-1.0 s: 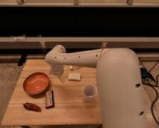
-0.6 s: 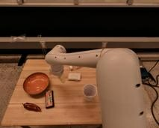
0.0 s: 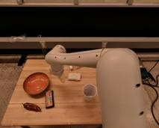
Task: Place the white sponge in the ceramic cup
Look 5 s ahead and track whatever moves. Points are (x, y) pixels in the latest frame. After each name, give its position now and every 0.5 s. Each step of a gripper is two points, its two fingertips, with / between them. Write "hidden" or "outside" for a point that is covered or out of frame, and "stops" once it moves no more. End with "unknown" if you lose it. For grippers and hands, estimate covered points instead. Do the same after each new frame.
robot's right gripper: (63, 83)/(50, 76) (63, 83)/(50, 76) (63, 83)/(50, 76) (65, 82)/(52, 75) (70, 81)/(59, 74) (75, 81)/(66, 74) (77, 81)/(69, 72) (76, 81)/(70, 72) (76, 81)/(71, 72) (74, 80)/(72, 75) (73, 77)/(71, 75)

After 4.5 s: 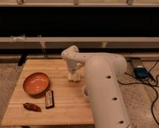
white sponge: (74, 77) (73, 76) (71, 75) (70, 73) (75, 78) (79, 83) (81, 87) (85, 90) (86, 89) (87, 87) (87, 86)
robot's right gripper: (74, 80)/(72, 75) (73, 77)/(71, 75) (71, 74)/(70, 71) (69, 74)/(67, 71) (72, 80)/(71, 76) (77, 84)/(76, 79) (79, 89)/(79, 84) (83, 91)/(83, 87) (85, 90)/(84, 85) (86, 90)/(85, 83) (86, 94)/(85, 77)

